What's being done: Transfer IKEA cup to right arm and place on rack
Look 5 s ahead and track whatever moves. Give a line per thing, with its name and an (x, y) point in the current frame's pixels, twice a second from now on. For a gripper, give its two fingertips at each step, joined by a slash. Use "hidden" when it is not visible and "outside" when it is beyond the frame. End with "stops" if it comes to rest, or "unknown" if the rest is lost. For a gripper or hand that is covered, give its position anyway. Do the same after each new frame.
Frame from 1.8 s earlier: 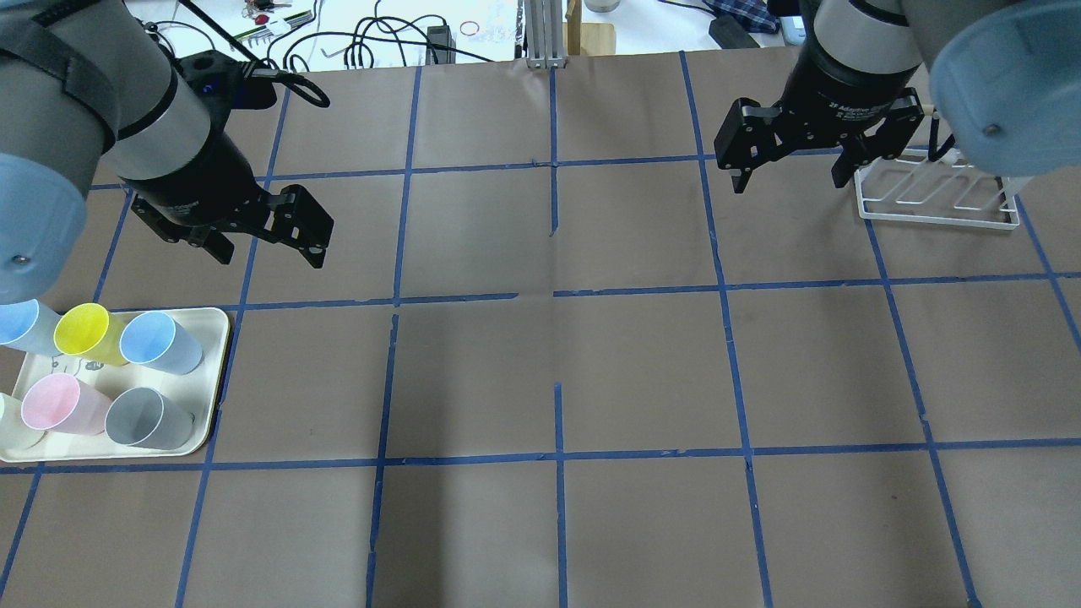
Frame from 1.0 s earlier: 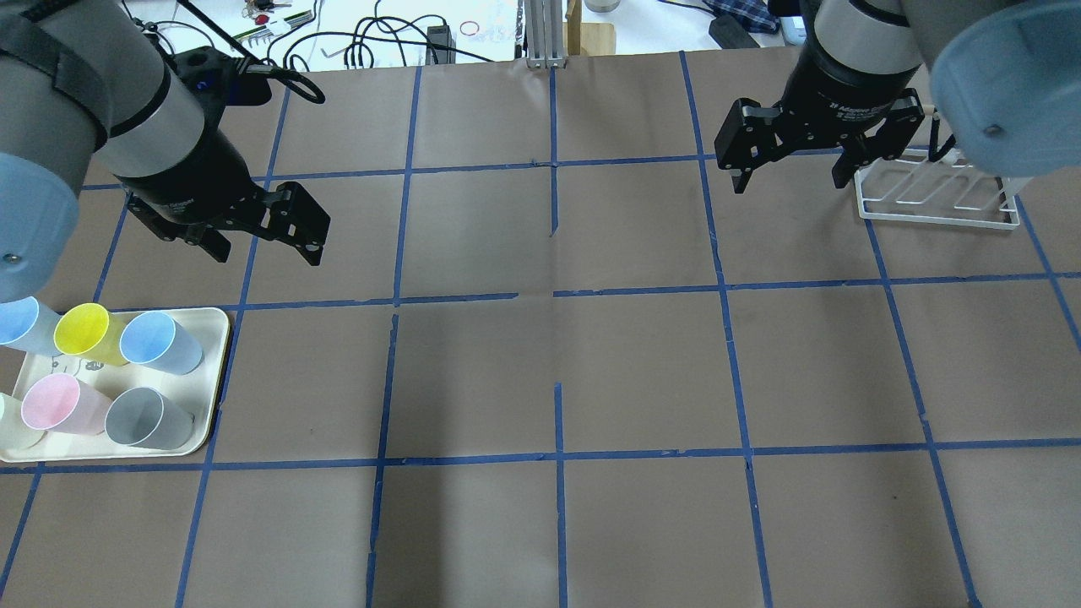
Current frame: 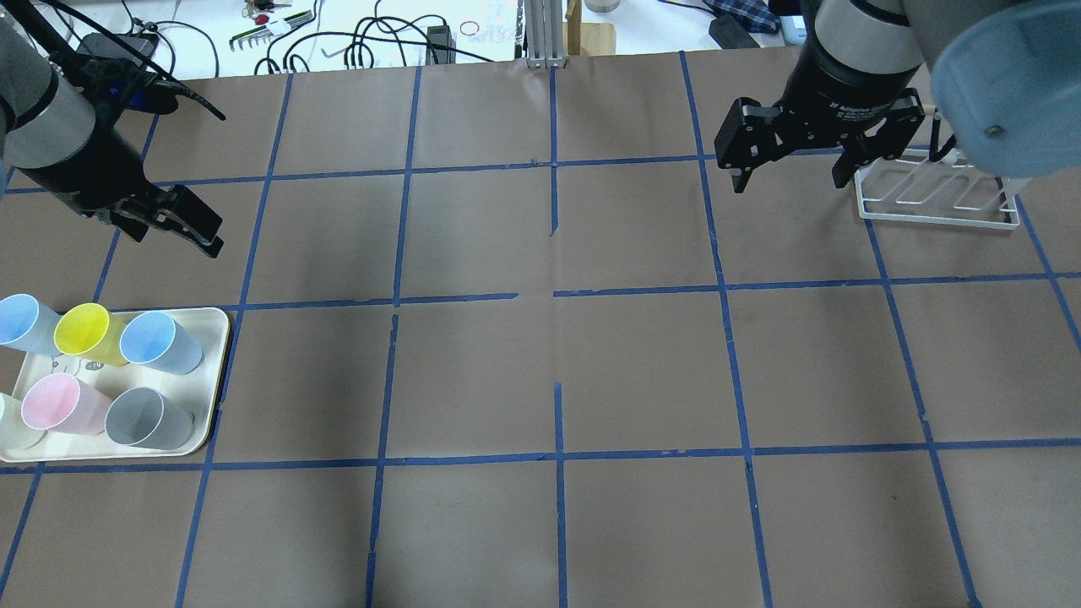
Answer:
light blue cup: (162, 343) (162, 343) (162, 343) (162, 343) (162, 343) (162, 343) (162, 339) (161, 328) (195, 295) (348, 238) (480, 174)
robot's left gripper: (145, 236)/(215, 251) (87, 257)/(144, 277) (79, 271)/(123, 298) (97, 289)/(130, 313) (116, 304)/(142, 324) (127, 313)/(151, 330) (138, 320)/(153, 331) (139, 316)/(140, 316) (167, 283)/(169, 283) (318, 238)/(320, 238) (456, 193)/(457, 192)
robot's right gripper: (740, 183)/(832, 180) (740, 182)/(832, 181) (741, 182)/(833, 181) (742, 181)/(834, 180) (748, 177)/(841, 177) (792, 162)/(886, 165) (897, 146)/(996, 155) (1000, 139)/outside (995, 156)/(1068, 210) (942, 164)/(983, 250) (911, 121)/(928, 232)

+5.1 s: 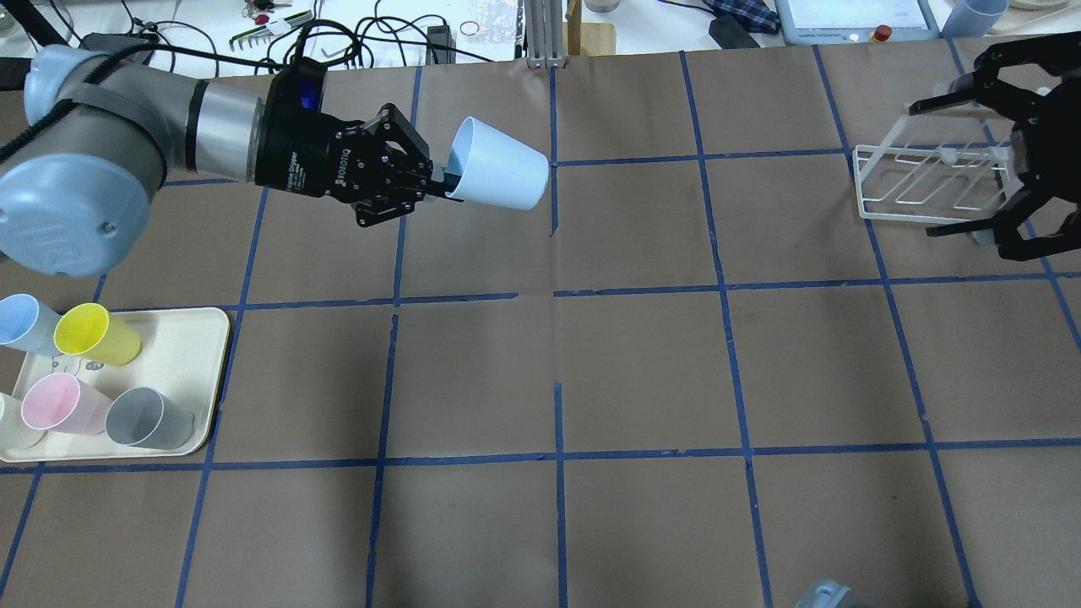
light blue cup: (497, 165) (588, 144) (614, 128) (636, 119) (642, 120) (642, 122) (644, 125) (646, 128) (652, 123) (701, 133) (785, 189)
robot's left gripper: (468, 191)/(469, 190) (562, 183)/(562, 181) (588, 172)/(588, 170) (612, 164)/(612, 162) (617, 165)/(617, 163) (617, 166)/(617, 164) (617, 166)/(617, 164) (618, 167)/(617, 165) (619, 179)/(618, 158) (574, 206)/(569, 116) (463, 227)/(485, 157)
robot's right gripper: (910, 114)/(925, 227) (907, 65)/(910, 184) (867, 74)/(876, 185) (782, 88)/(799, 178) (712, 95)/(731, 177) (677, 89)/(693, 171) (654, 86)/(668, 164) (648, 92)/(657, 152) (657, 83)/(666, 143) (702, 92)/(713, 154) (774, 153)/(808, 213)

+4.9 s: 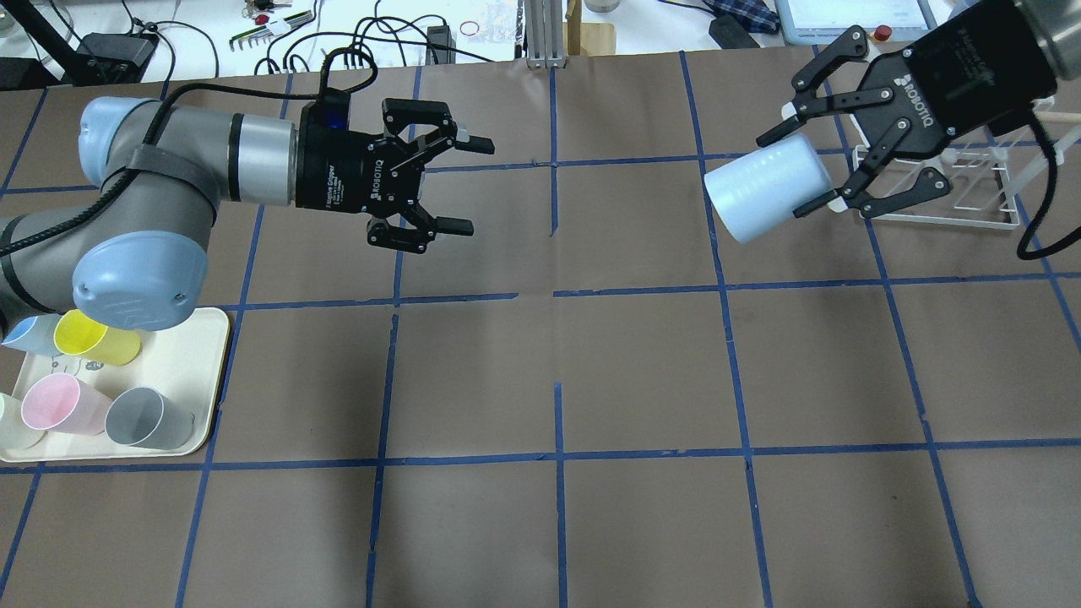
light blue cup: (767, 187) (873, 190) (935, 163) (967, 146) (961, 144) (953, 152) (945, 164) (937, 177) stops
robot's left gripper: (478, 224)/(495, 151) (387, 222)/(430, 170) (302, 221)/(367, 196) (246, 243)/(326, 239) (228, 273)/(315, 272) (251, 282)/(338, 286) stops
robot's right gripper: (759, 147)/(789, 208) (857, 165)/(909, 205) (926, 140)/(987, 159) (947, 131)/(1006, 140) (942, 133)/(998, 140) (934, 135)/(987, 142) (925, 133)/(989, 141) (921, 126)/(999, 136) (882, 119)/(962, 133) (792, 126)/(876, 140) (748, 160)/(838, 171)

